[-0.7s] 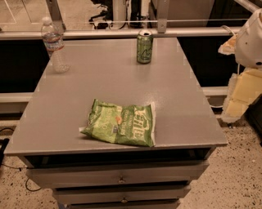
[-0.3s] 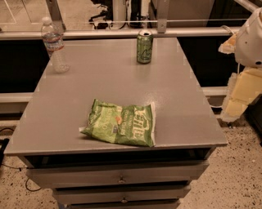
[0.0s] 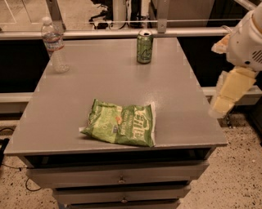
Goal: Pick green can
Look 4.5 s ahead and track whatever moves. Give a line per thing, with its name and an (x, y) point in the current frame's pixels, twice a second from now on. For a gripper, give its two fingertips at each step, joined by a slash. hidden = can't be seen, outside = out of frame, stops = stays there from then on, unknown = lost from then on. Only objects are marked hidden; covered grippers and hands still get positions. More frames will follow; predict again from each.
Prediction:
robot gripper: (215, 116)/(213, 108) (188, 98)/(188, 91) (164, 77)/(165, 71) (145, 58)/(147, 52) (139, 48)/(142, 43) (136, 44)/(140, 38) (134, 47)/(138, 40) (136, 48)/(139, 42) (137, 46)/(140, 41) (138, 44)/(141, 39)

